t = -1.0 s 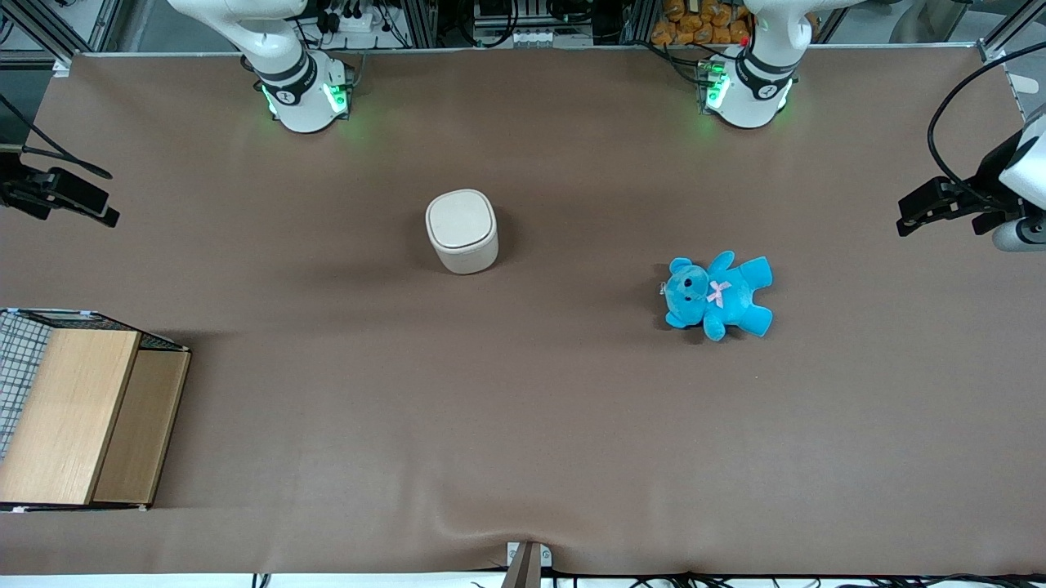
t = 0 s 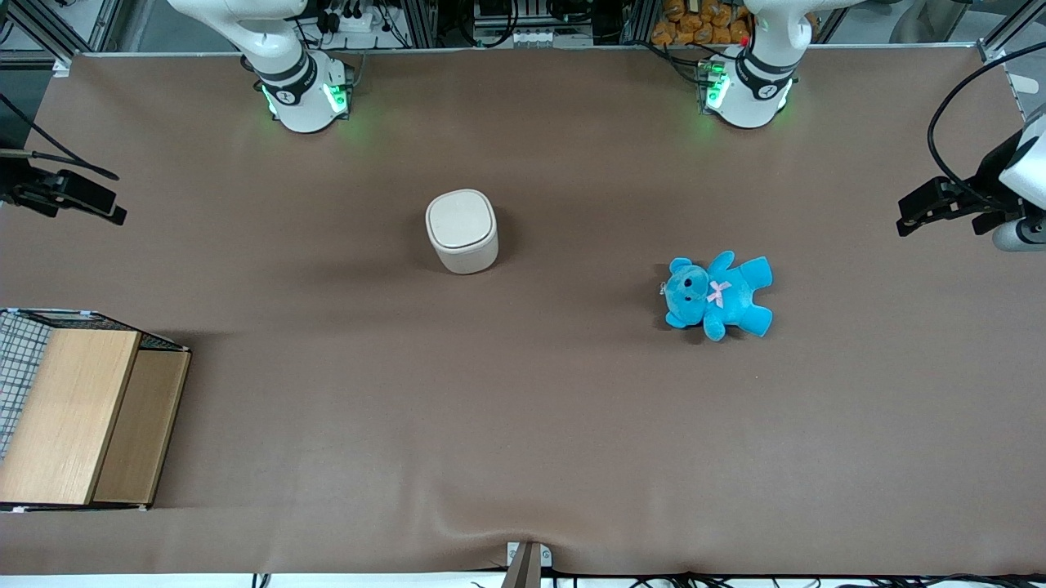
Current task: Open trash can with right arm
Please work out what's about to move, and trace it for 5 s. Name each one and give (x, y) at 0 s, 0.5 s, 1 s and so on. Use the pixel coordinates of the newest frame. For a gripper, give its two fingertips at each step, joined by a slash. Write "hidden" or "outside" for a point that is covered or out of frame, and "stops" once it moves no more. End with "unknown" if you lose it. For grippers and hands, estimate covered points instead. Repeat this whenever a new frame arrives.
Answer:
gripper: (59, 212)/(120, 219) (91, 211)/(153, 217) (170, 220)/(203, 223) (269, 225)/(274, 225) (353, 228)/(353, 228) (408, 225)/(408, 225) (424, 222)/(424, 222) (430, 219)/(430, 219) (434, 219)/(435, 219) stops

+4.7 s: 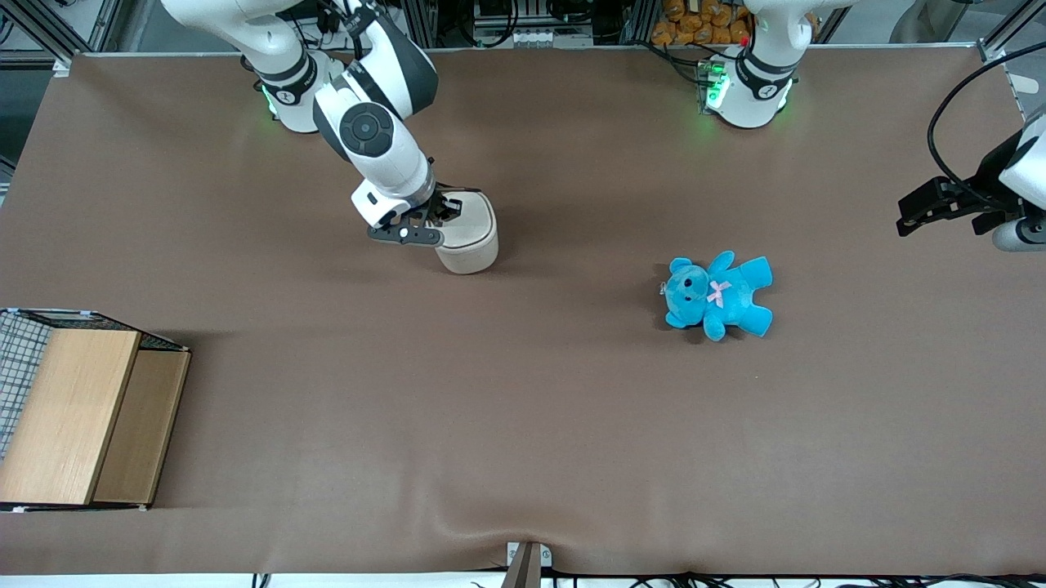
gripper: (438, 221)/(438, 222) (438, 222)/(438, 222) (440, 212)/(441, 212) (467, 192)/(468, 193) (431, 189)/(468, 200) (334, 201)/(382, 223) (245, 217)/(296, 233) (131, 182)/(188, 193) (55, 189)/(117, 196) (0, 188)/(66, 194) (9, 191)/(75, 196)

